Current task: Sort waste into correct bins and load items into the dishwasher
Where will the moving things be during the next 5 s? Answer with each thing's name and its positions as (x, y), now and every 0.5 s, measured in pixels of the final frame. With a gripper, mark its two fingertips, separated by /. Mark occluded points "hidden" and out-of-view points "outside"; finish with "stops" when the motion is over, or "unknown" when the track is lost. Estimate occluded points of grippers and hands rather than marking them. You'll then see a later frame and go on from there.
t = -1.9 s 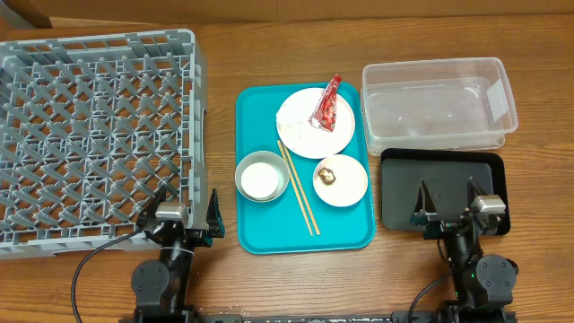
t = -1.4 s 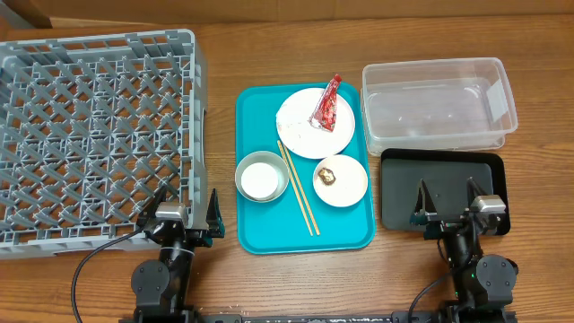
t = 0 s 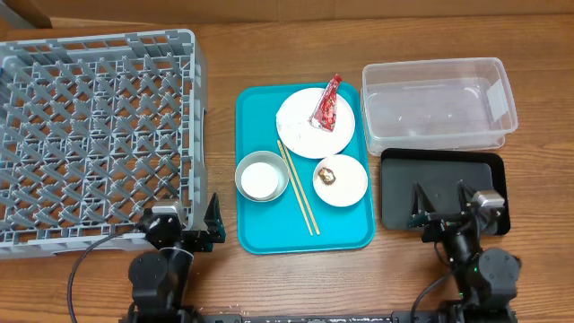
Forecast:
crumpled white napkin: (292, 119) (292, 119) (292, 119) (292, 119) (292, 119) (292, 116) (367, 84) hidden (400, 117) (400, 117) hidden
red wrapper: (326, 106) (326, 106) (326, 106) hidden (326, 106) (326, 106) (326, 106) (326, 106) (326, 106) (325, 104) (387, 83)
robot's left gripper: (170, 197)/(215, 196) (160, 205)/(208, 197) (153, 206)/(203, 196) (149, 202)/(198, 190) stops
robot's right gripper: (415, 184)/(458, 183) (406, 137)/(449, 138) (376, 106)/(416, 99) (282, 122)/(317, 103) (285, 139)/(311, 125) (300, 134)/(300, 134) (378, 94)/(378, 94) (356, 81)/(380, 79) (312, 107)/(341, 103) (324, 124)/(329, 124) (346, 95)/(347, 95)

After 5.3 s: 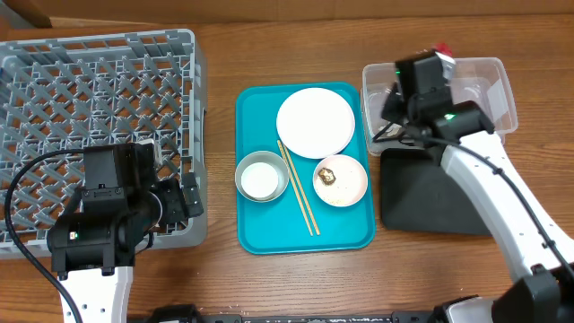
red wrapper: (433, 67) hidden (438, 117) stops
pale pink bowl: (340, 180) (340, 180) (340, 180) hidden hidden (346, 180) (377, 177) (406, 175) (414, 174) (433, 169) (441, 168)
brown food scrap: (327, 176) (327, 176) (327, 176) hidden hidden hidden hidden (415, 183) (434, 195) (439, 198) (439, 198)
white rice: (338, 182) (338, 182) (338, 182) hidden hidden hidden hidden (415, 187) (424, 202) (423, 199) (422, 197)
robot's right gripper: (406, 104)/(406, 104) (399, 111)/(425, 121) (344, 170)/(368, 164) (308, 198)/(322, 190) (313, 199)/(319, 196) (322, 194)/(322, 194) (361, 155)/(361, 155) (401, 162)/(401, 162) (424, 159)/(424, 159) (445, 154)/(445, 154) (458, 154)/(458, 154)

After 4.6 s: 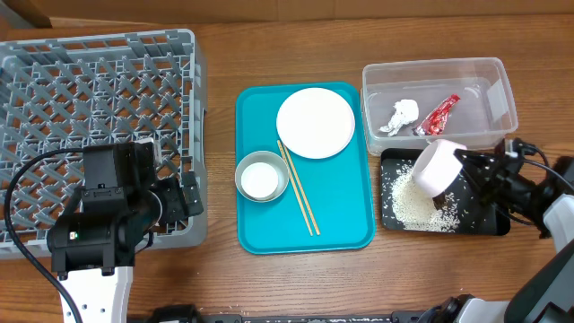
pale pink bowl: (438, 168) (442, 169) (413, 177) (392, 176) (348, 182) (329, 186) stops
white cup: (260, 179) (260, 179) (260, 179) (260, 179) (260, 179) (260, 179) (260, 180) (267, 175) (299, 133) (297, 121) (279, 133)
robot's left gripper: (148, 200)/(197, 188) (148, 200)/(198, 188) (148, 200)/(197, 188) (148, 200)/(197, 188) (148, 200)/(197, 188) (148, 200)/(197, 188) (148, 200)/(197, 188) (148, 200)/(197, 188) (165, 186)/(211, 177) (238, 134)/(261, 150) (281, 122)/(290, 159)
robot's right gripper: (453, 154)/(453, 154) (458, 155)/(458, 155) (416, 163)/(416, 163) (378, 175)/(378, 175) (320, 191)/(320, 191) (309, 194)/(320, 187) (276, 173)/(294, 163) (280, 186)/(282, 185) (318, 125)/(318, 125) (321, 126)/(321, 126) (305, 142)/(305, 142)

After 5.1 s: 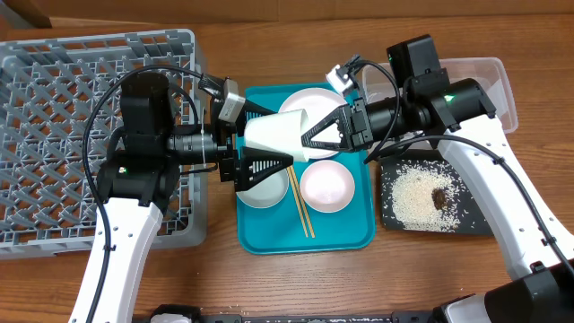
white cup: (276, 135) (279, 138) (277, 137) (276, 135) (277, 130) (230, 141) (161, 162) (126, 180) (128, 187) hidden (128, 188)
robot's left gripper: (282, 120)/(291, 159) (284, 123)/(290, 154) (283, 122)/(291, 156) (285, 127)/(290, 155) (281, 127)/(289, 147) (231, 145)/(255, 149) (119, 182)/(146, 167) (113, 196)/(138, 180) (106, 203)/(145, 177) (144, 153)/(188, 137) (267, 158)/(302, 170)
robot's right gripper: (304, 143)/(304, 143) (305, 146)/(305, 146) (302, 141)/(302, 141) (302, 141)/(302, 141) (302, 140)/(304, 140) (357, 136)/(370, 138) (425, 142)/(445, 147) (426, 144)/(446, 149) (427, 146)/(447, 151) (425, 150)/(457, 157) (420, 149)/(460, 158)

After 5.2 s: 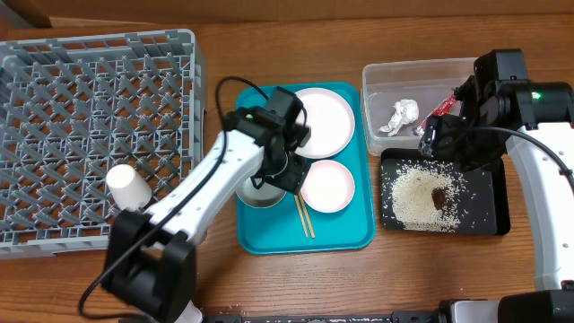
pale pink bowl: (326, 187) (325, 187) (325, 187) (325, 187) (325, 187) (325, 187) (325, 187) (325, 187) (324, 188) (324, 153) (286, 111)
grey bowl: (261, 182) (260, 177) (229, 142) (180, 97) (158, 100) (137, 109) (126, 127) stops
robot's left gripper: (274, 176)/(299, 186) (281, 197)/(281, 197) (257, 124)/(257, 124) (185, 96)/(186, 96) (163, 100)/(163, 100) (137, 122)/(140, 114) (108, 123)/(118, 107) (250, 121)/(287, 138) (328, 198)/(352, 223) (336, 196)/(336, 196) (233, 64)/(233, 64)
robot's right gripper: (420, 149)/(460, 158) (420, 149)/(460, 158) (420, 149)/(460, 158) (420, 149)/(460, 158) (420, 150)/(460, 159) (420, 151)/(460, 160) (420, 155)/(461, 164) (435, 154)/(486, 170) (474, 151)/(520, 180) stops

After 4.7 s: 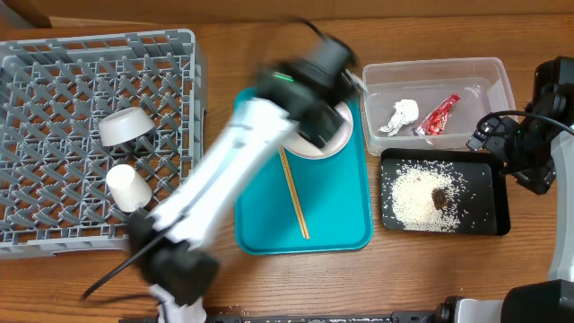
pale pink bowl: (325, 123) (253, 100) (180, 78) (145, 76) (141, 82) hidden hidden (141, 83) stops
robot's left gripper: (320, 126)/(320, 126) (191, 55)/(191, 55) (153, 60)/(153, 60) (132, 74)/(132, 73) (99, 101)/(95, 89) (104, 78)/(115, 71) (191, 123)/(235, 111) (241, 170)/(285, 162) (252, 194)/(292, 186) (252, 196)/(292, 192) (251, 197)/(292, 193)

